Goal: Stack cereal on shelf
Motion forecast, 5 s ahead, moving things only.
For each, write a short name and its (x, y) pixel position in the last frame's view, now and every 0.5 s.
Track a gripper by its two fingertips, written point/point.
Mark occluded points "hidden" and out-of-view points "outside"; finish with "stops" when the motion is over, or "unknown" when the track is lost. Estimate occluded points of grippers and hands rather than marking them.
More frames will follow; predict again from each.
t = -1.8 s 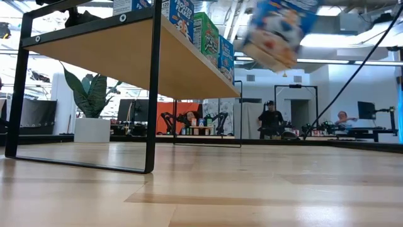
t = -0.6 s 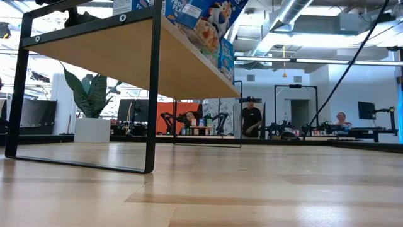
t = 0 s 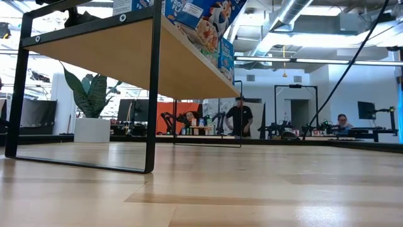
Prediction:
blue Frosted Flakes box: (213, 9) (210, 11) (211, 13) (214, 16) (215, 18) (208, 17) (201, 16) (198, 16) (195, 16) (193, 16) (197, 23)
blue Frosted Flakes box: (171, 15) (172, 15) (172, 15) (172, 15) (172, 15) (172, 15) (172, 15) (172, 15) (171, 15) (171, 15) (162, 14)

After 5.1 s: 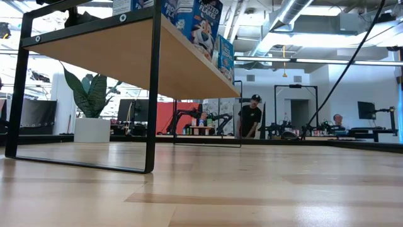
blue Frosted Flakes box: (198, 24) (195, 21) (193, 19) (192, 19) (181, 18) stops
blue Frosted Flakes box: (161, 14) (154, 15) (147, 16) stops
left gripper: (103, 19)/(101, 22) (103, 19)/(101, 22) (103, 19)/(101, 22) (103, 19)/(101, 22) (103, 19)/(101, 22) (103, 19)/(101, 22) outside outside outside (82, 50)/(88, 26) (91, 64)/(95, 38)
right gripper: outside outside outside outside outside outside outside outside outside (332, 8)/(339, 0) (324, 20)/(331, 4)

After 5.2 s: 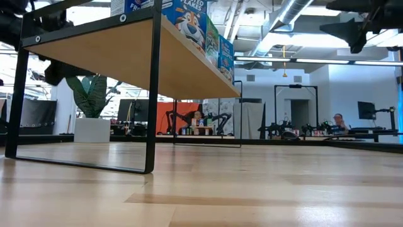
left gripper: (96, 74)/(100, 46) (100, 82)/(103, 54) (103, 84)/(105, 58) (103, 78)/(106, 55) (104, 69)/(106, 53) (102, 65)/(104, 54) (98, 68)/(100, 59) (94, 72)/(96, 64) stops
right gripper: (319, 28)/(326, 6) (314, 38)/(320, 16) (313, 44)/(319, 22) (313, 53)/(319, 33) (314, 69)/(320, 53) (315, 78)/(320, 64) stops

